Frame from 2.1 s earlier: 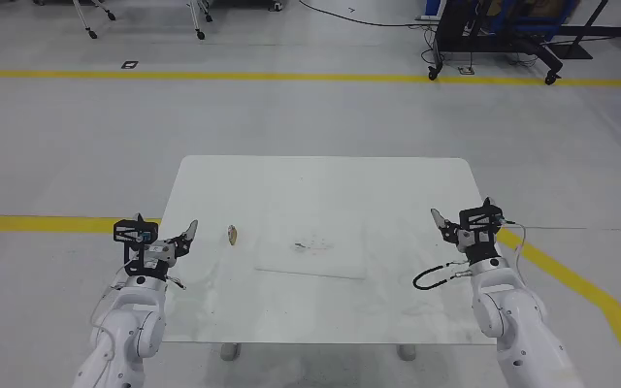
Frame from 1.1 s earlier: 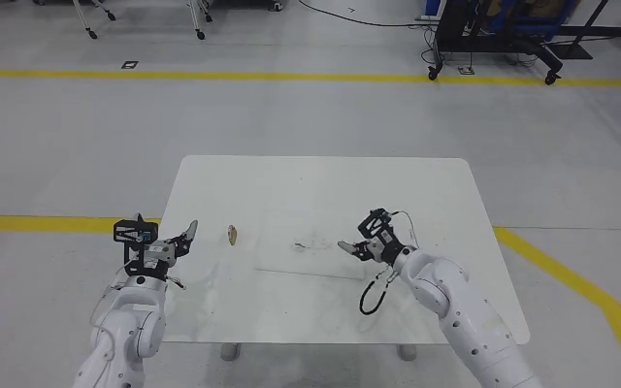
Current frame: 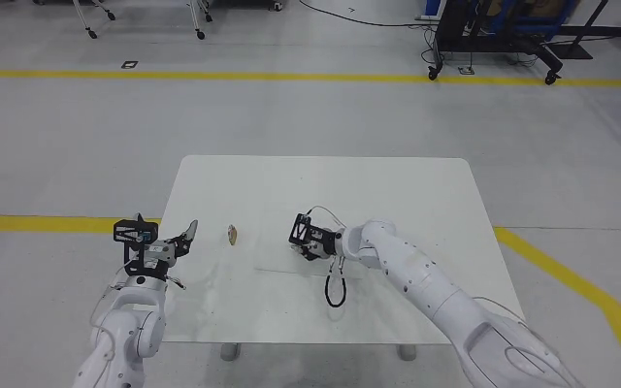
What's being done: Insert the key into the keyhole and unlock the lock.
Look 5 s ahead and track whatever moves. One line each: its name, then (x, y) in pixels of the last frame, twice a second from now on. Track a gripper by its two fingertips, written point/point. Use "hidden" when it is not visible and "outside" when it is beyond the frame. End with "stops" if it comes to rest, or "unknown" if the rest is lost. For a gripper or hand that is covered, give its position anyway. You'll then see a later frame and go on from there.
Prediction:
small silver key: (298, 246) (293, 229) (319, 211) (339, 201) (334, 197) (311, 203) (299, 207) (290, 212) (282, 216) (279, 220) (277, 223)
robot's left gripper: (139, 216)/(202, 223) (139, 216)/(202, 223) (139, 216)/(202, 223) (162, 212)/(216, 215) (219, 228)/(240, 218) (278, 242)/(276, 231) (271, 238)/(268, 229) (267, 231)/(271, 223) (273, 224)/(276, 220) stops
robot's right gripper: (291, 249)/(295, 238) (292, 229)/(292, 228) (324, 200)/(324, 200) (345, 192)/(346, 192) (355, 185)/(355, 185) (315, 191)/(315, 191) (309, 196)/(309, 196) (290, 202)/(290, 202) (287, 204)/(287, 204) (283, 208)/(283, 208) (281, 212)/(281, 212)

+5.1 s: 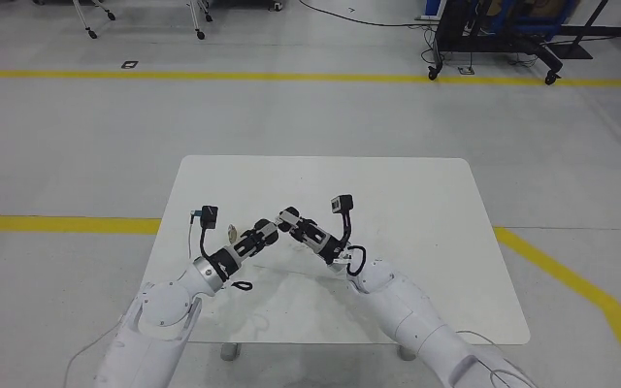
small silver key: (277, 223) (277, 224) (267, 224) (257, 245) (253, 255) (255, 264) (265, 272) (266, 271) (265, 270) (274, 256) (309, 211)
robot's left gripper: (276, 224)/(276, 224) (275, 223)/(275, 223) (265, 224)/(265, 224) (255, 246)/(255, 246) (243, 245)/(243, 245) (258, 269)/(258, 269) (266, 274)/(266, 274) (266, 273)/(266, 273) (265, 272)/(265, 272) (243, 256)/(251, 257) (222, 250)/(235, 248)
robot's right gripper: (280, 212)/(280, 212) (282, 213)/(281, 214) (295, 212)/(284, 220) (295, 212)/(284, 221) (288, 225)/(291, 227) (276, 253)/(280, 250) (271, 268)/(273, 266) (268, 271)/(269, 270) (267, 273)/(268, 273) (276, 252)/(276, 252) (312, 212)/(312, 212)

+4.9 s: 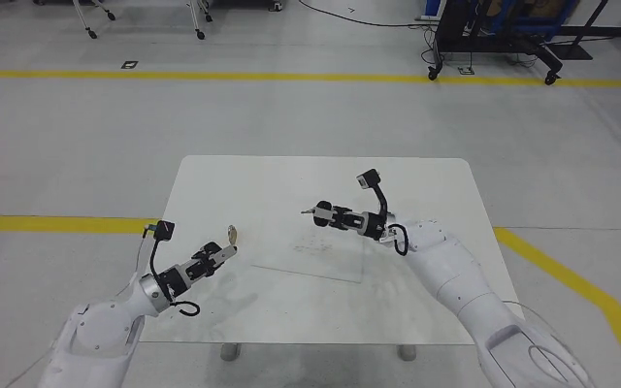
small silver key: (309, 211) (309, 211) (309, 211) (309, 211) (310, 205) (313, 195) (317, 190) (317, 198) (318, 199) (310, 198) (307, 195)
brass padlock: (232, 235) (232, 235) (233, 234) (233, 236) (240, 232) (253, 225) (258, 220) (271, 210) (285, 196) (291, 188) (295, 185)
robot's left gripper: (222, 250)/(235, 248) (202, 228)/(242, 250) (226, 224)/(247, 236) (233, 228)/(234, 228) (239, 224)/(240, 225) (249, 223)/(249, 222) (265, 210)/(265, 210) (284, 200)/(284, 200) (289, 188)/(289, 188) (294, 177)/(294, 177) (296, 178)/(296, 177)
robot's right gripper: (312, 211)/(312, 211) (312, 212)/(312, 212) (312, 212)/(312, 212) (312, 212)/(312, 212) (312, 212)/(312, 212) (312, 203)/(312, 203) (323, 189)/(323, 189) (326, 198)/(326, 198) (322, 199)/(322, 199) (312, 200)/(312, 201) (311, 197)/(311, 197)

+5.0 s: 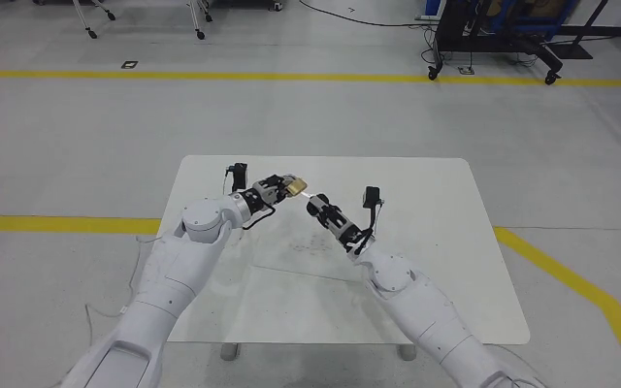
robot's right gripper: (311, 197)/(311, 197) (312, 194)/(312, 195) (300, 204)/(300, 204) (307, 198)/(307, 198) (304, 198)/(304, 198) (304, 198)/(304, 198) (301, 198)/(301, 199) (300, 200)/(300, 200) (301, 198)/(301, 198) (309, 191)/(309, 192) (312, 190)/(312, 190)

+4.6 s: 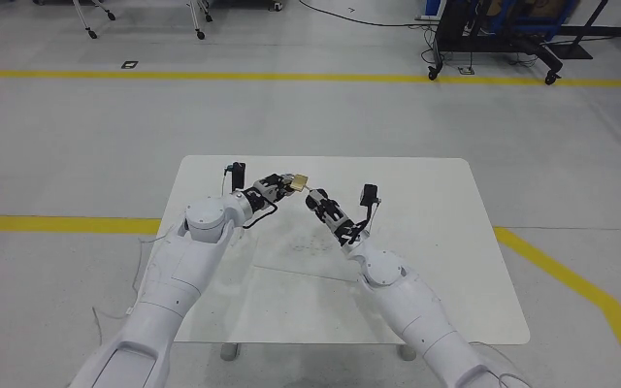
robot's left gripper: (294, 177)/(294, 176) (295, 177)/(295, 177) (297, 178)/(297, 178) (299, 180)/(299, 180) (297, 180)/(297, 179) (298, 176)/(299, 176) (300, 179)/(301, 178) (303, 181)/(303, 181) stops
robot's right gripper: (310, 191)/(310, 191) (312, 190)/(312, 190) (310, 191)/(310, 191) (307, 194)/(307, 194) (311, 188)/(313, 204) (328, 187)/(318, 208) (313, 200)/(314, 203) (313, 198)/(313, 198) (319, 189)/(315, 198) (315, 194)/(313, 199) (312, 197)/(312, 198)

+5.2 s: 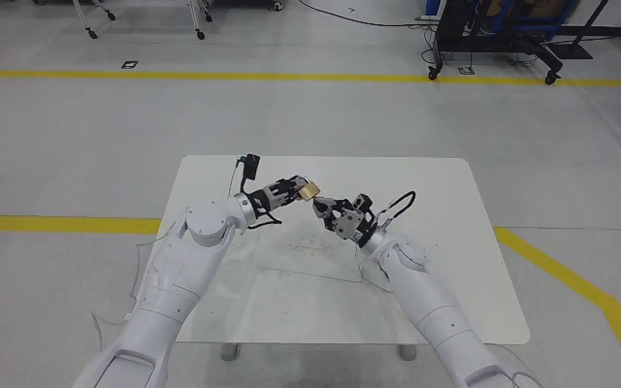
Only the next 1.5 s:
small silver key: (314, 198) (318, 199) (324, 235) (323, 253)
brass padlock: (308, 189) (310, 191) (316, 226) (315, 244)
robot's left gripper: (309, 181)/(309, 181) (308, 181)/(308, 180) (316, 207)/(317, 207) (311, 239)/(317, 236)
robot's right gripper: (314, 197)/(314, 198) (319, 197)/(319, 198) (400, 169)/(365, 192) (402, 169)/(366, 193)

